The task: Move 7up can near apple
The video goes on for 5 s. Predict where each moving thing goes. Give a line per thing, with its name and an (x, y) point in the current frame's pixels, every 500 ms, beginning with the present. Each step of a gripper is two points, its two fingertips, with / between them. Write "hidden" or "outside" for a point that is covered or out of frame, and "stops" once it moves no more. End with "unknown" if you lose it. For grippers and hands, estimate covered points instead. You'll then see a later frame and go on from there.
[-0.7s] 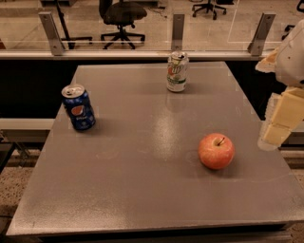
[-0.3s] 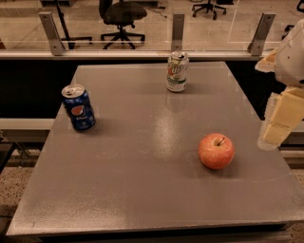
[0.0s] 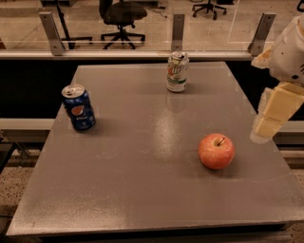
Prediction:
robot gripper: (258, 139)/(261, 110) (243, 122)/(248, 95) (226, 109)/(234, 87) (207, 99)/(217, 81) (192, 93)/(202, 76) (181, 87)/(192, 73) (174, 81)/(184, 68) (170, 79)/(180, 66) (169, 76)/(177, 66) (170, 74)/(176, 67) (171, 74)/(176, 68)

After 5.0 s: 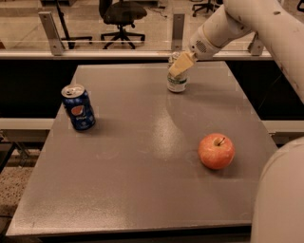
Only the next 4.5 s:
white 7up can: (178, 72) (182, 74) (186, 79) (189, 87) (192, 97) (194, 106) (195, 113) (195, 117) (195, 119) (194, 120)
robot gripper: (171, 74)/(176, 68) (176, 76)/(180, 69) (181, 83)/(185, 75) (185, 92)/(188, 83) (187, 101)/(190, 92) (190, 111)/(193, 101) (191, 118)/(194, 108) (191, 122)/(194, 112) (190, 125)/(194, 112) (189, 128)/(193, 113)

